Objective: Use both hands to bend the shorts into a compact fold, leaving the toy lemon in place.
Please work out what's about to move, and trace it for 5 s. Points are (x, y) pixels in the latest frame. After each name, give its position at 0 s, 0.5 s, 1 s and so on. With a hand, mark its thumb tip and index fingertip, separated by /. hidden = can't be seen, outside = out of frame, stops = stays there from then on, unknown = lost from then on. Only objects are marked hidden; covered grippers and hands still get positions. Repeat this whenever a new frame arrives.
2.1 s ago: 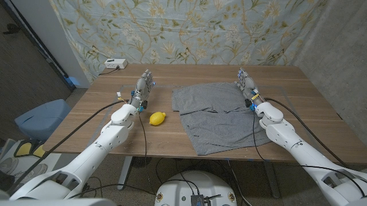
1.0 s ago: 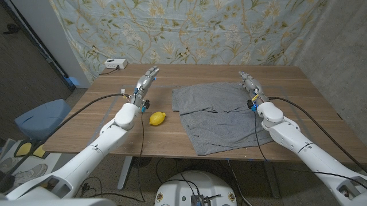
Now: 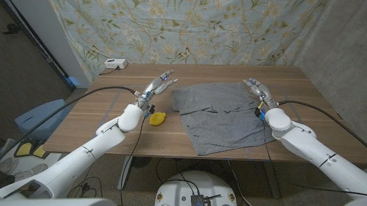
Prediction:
left robot hand: (177, 80)/(174, 71) (183, 86)/(180, 75) (188, 93)/(186, 80) (193, 100)/(191, 86) (196, 108)/(197, 94) (200, 116)/(201, 101) (202, 122)/(203, 107) (204, 126)/(206, 110) (204, 127)/(206, 111) (202, 132)/(206, 115) (197, 140)/(204, 121)
right robot hand: (244, 80)/(249, 80) (247, 85)/(253, 84) (250, 92)/(258, 89) (255, 100)/(264, 96) (261, 109)/(270, 104) (266, 117)/(277, 112) (270, 124)/(280, 120) (272, 130)/(282, 125) (271, 131)/(276, 126) (267, 129)/(271, 125) (264, 127)/(268, 123)

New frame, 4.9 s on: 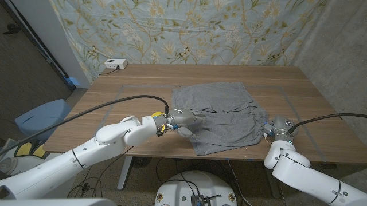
gray shorts: (221, 117) (221, 117) (221, 117) (221, 116) (221, 113) (222, 111) (222, 109) (222, 109) (222, 109) (222, 109) (221, 104)
left robot hand: (197, 139)/(203, 120) (198, 143)/(206, 128) (200, 142)/(207, 131) (202, 137)/(207, 131) (201, 127)/(204, 121) (199, 117)/(202, 112) (199, 110)/(201, 106) (200, 110)/(203, 106) (201, 110)/(204, 106) (201, 109)/(204, 106) (196, 105)/(199, 101)
right robot hand: (264, 127)/(268, 123) (263, 125)/(268, 121) (264, 123)/(268, 119) (264, 120)/(268, 116) (265, 116)/(268, 112) (266, 110)/(269, 106) (265, 109)/(271, 105) (262, 119)/(272, 117) (261, 126)/(268, 123) (260, 123)/(266, 119) (261, 110)/(267, 105)

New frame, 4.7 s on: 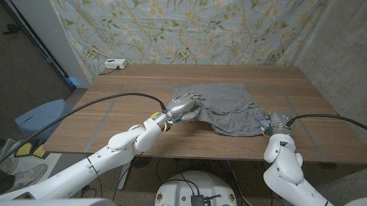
gray shorts: (222, 109) (221, 102) (218, 97) (215, 94) (213, 92) (210, 89) (209, 88) (209, 89) (211, 93) stops
left robot hand: (201, 109)/(204, 105) (194, 102)/(196, 98) (184, 96)/(187, 92) (177, 92)/(180, 88) (174, 85)/(176, 82) (173, 79)/(174, 76) (171, 76)/(172, 73) (168, 76)/(169, 73) (167, 76)/(167, 71) (172, 77)/(168, 70) (181, 84)/(175, 75)
right robot hand: (260, 121)/(265, 117) (263, 102)/(268, 97) (263, 87)/(268, 84) (260, 76)/(265, 74) (255, 70)/(260, 69) (252, 67)/(257, 66) (249, 65)/(254, 65) (244, 65)/(249, 63) (241, 67)/(242, 63) (239, 69)/(239, 65) (237, 71)/(244, 69)

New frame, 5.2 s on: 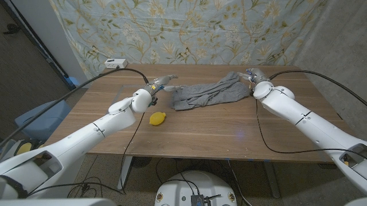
gray shorts: (212, 93) (212, 93) (211, 93) (211, 93) (210, 93) (208, 93) (206, 93) (203, 92) (199, 93) (195, 92) (193, 92)
left robot hand: (183, 87)/(178, 77) (185, 93)/(181, 85) (185, 95)/(182, 87) (185, 96)/(182, 88) (186, 95)/(183, 87) (186, 95)/(183, 88) (184, 95)/(183, 89) stops
right robot hand: (237, 74)/(246, 71) (239, 80)/(248, 76) (237, 85)/(247, 81) (235, 88)/(244, 85) (236, 88)/(242, 85) (235, 85)/(239, 81) (232, 81)/(235, 76) (228, 76)/(229, 70) (218, 72)/(218, 65) (208, 70)/(207, 63) (200, 72)/(198, 64)

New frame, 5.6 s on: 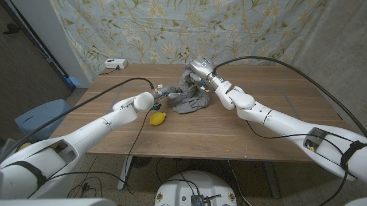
gray shorts: (190, 93) (190, 94) (192, 96) (192, 96) (188, 99) (183, 103) (180, 105) stops
left robot hand: (182, 94)/(182, 90) (183, 93)/(182, 89) (181, 87)/(182, 82) (176, 72)/(175, 66) (174, 66)/(172, 60) (171, 60)/(170, 54) (169, 56)/(168, 50) (168, 55)/(167, 49) (169, 58)/(167, 52) (169, 60)/(168, 55) (168, 60)/(168, 55)
right robot hand: (190, 74)/(188, 66) (187, 79)/(186, 60) (190, 84)/(192, 63) (192, 84)/(196, 70) (187, 87)/(185, 75) (181, 91)/(174, 80) (178, 92)/(167, 83) (185, 85)/(175, 76) (189, 76)/(183, 66) (195, 66)/(194, 56) (206, 57)/(209, 50)

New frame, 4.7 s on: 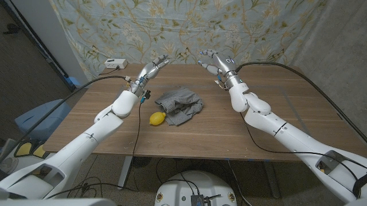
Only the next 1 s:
right robot hand: (198, 62)/(200, 53) (211, 53)/(214, 48) (229, 50)/(231, 48)

